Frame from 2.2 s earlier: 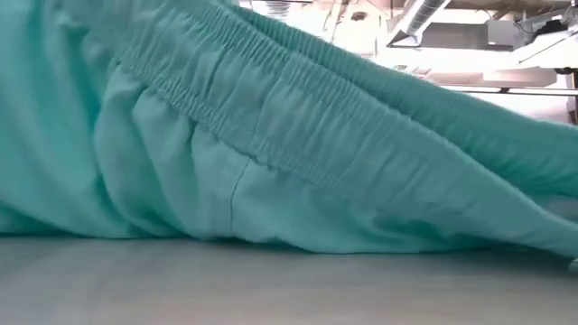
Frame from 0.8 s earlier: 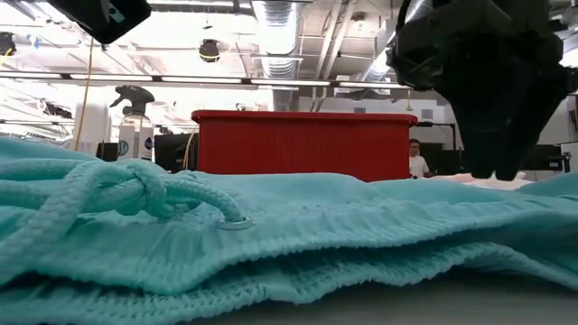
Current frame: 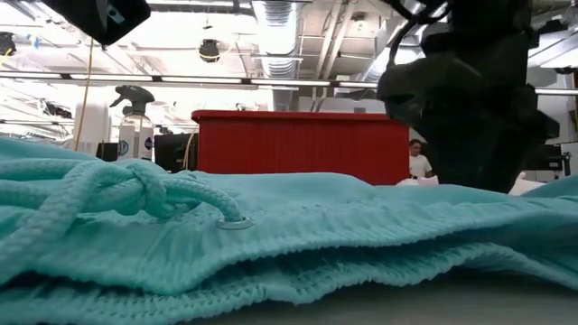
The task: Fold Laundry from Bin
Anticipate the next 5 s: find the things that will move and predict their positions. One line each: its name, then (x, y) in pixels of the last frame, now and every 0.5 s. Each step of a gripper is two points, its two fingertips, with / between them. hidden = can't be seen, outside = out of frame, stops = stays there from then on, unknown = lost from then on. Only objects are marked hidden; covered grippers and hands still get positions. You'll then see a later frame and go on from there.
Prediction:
turquoise drawstring shorts: (280, 226) (280, 226) (291, 222) (298, 228) stops
robot's left gripper: (96, 23)/outside (94, 30)/outside (106, 41)/(62, 8) (128, 102)/(108, 91) (41, 130)/(67, 116) outside outside/(10, 158) outside/(11, 177) outside outside outside
robot's right gripper: (453, 221)/(481, 222) (466, 233)/(473, 234) (520, 151)/(521, 151) (538, 144)/(539, 144) (555, 148)/(557, 148) (558, 148)/(561, 148) (559, 147)/(562, 148) (564, 147)/(567, 147) stops

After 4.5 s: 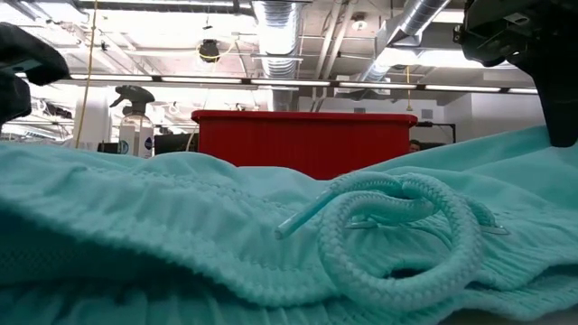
turquoise drawstring shorts: (300, 229) (300, 229) (298, 223) (290, 210) (289, 219) (289, 220) (289, 220) (289, 220) (289, 222) (287, 223) (283, 220)
robot's left gripper: outside outside outside outside (34, 76)/(46, 64) outside outside outside outside (157, 57)/(157, 56) (196, 64)/(197, 63)
robot's right gripper: (568, 147)/(571, 147) (567, 147)/(571, 147) outside outside outside (550, 98)/(570, 98) (333, 113)/(342, 123) (273, 171)/(274, 174) (318, 208)/(318, 208) (339, 209)/(340, 209) (322, 166)/(322, 167)

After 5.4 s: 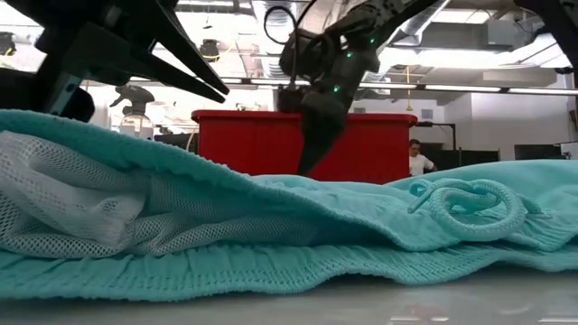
robot's left gripper: (229, 86)/(230, 85) (221, 122)/(221, 121) (190, 250)/(190, 250) (171, 252)/(171, 252) (168, 252)/(168, 252) (160, 259)/(160, 259) (160, 261)/(160, 261) (159, 262)/(159, 262) (151, 269)/(151, 269) (158, 265)/(158, 265) (157, 266)/(157, 266)
robot's right gripper: (298, 175)/(298, 175) (297, 210)/(297, 210) (309, 203)/(309, 203) (301, 145)/(301, 146) (289, 188)/(289, 189) (284, 200)/(284, 199) (260, 157)/(258, 159) (240, 174)/(237, 177) (241, 197)/(239, 199) (235, 191)/(235, 191) (234, 172)/(233, 173)

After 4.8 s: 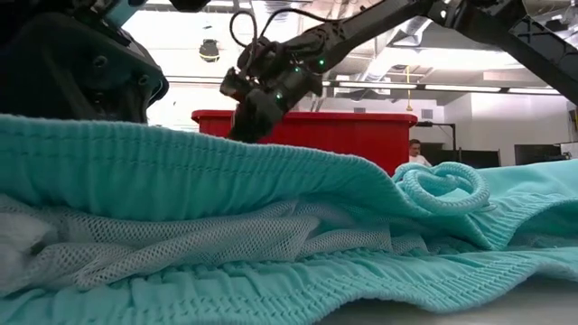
robot's left gripper: (157, 265)/(157, 265) (152, 268)/(152, 268) (159, 263)/(159, 263) (161, 262)/(161, 262) (161, 262)/(161, 262) (163, 261)/(163, 261) (160, 263)/(160, 263) (155, 268)/(155, 268) (156, 267)/(156, 267) (169, 264)/(169, 264) (166, 266)/(166, 266)
robot's right gripper: (215, 156)/(215, 157) (268, 179)/(266, 183) (294, 202)/(292, 204) (305, 205)/(305, 205) (295, 155)/(294, 156) (256, 122)/(253, 124) (226, 179)/(226, 179) (211, 210)/(211, 210) (208, 146)/(208, 146) (162, 169)/(162, 170) (148, 204)/(148, 204)

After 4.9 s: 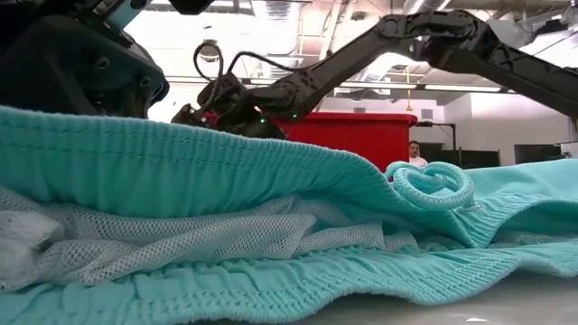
turquoise drawstring shorts: (278, 218) (278, 218) (278, 220) (278, 221) (278, 221) (278, 222) (281, 224) (294, 218) (307, 213) stops
robot's left gripper: (166, 266)/(166, 266) (169, 263)/(169, 263) (187, 224)/(207, 207) outside (65, 58)/(64, 56) outside outside outside outside (138, 113)/(138, 113) (125, 194)/(125, 194)
robot's right gripper: (146, 199)/(146, 199) (154, 192)/(154, 192) (181, 89)/(180, 89) outside outside outside outside outside outside/(439, 0) (427, 142)/(413, 143) (433, 211)/(410, 208)

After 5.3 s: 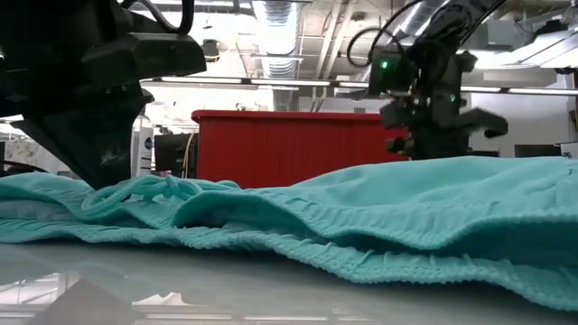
turquoise drawstring shorts: (307, 213) (301, 214) (295, 215) (294, 216) (294, 216) (294, 216) (294, 216) (294, 216) (295, 215) (303, 214) (309, 217)
robot's left gripper: (123, 196)/(123, 196) (109, 201)/(109, 201) (92, 200)/(92, 200) (98, 198)/(98, 198) (104, 197)/(104, 197) (104, 199)/(104, 199) (99, 202)/(99, 202) (101, 202)/(101, 202) (110, 198)/(110, 198) (104, 199)/(104, 199) (104, 198)/(104, 198)
robot's right gripper: (432, 197)/(425, 198) (477, 173)/(472, 174) (530, 168)/(515, 173) (515, 160)/(497, 164) (435, 129)/(439, 135) (470, 173)/(483, 174) (475, 194)/(488, 196) (467, 199)/(470, 199) (497, 181)/(497, 181) (568, 163)/(568, 163) outside

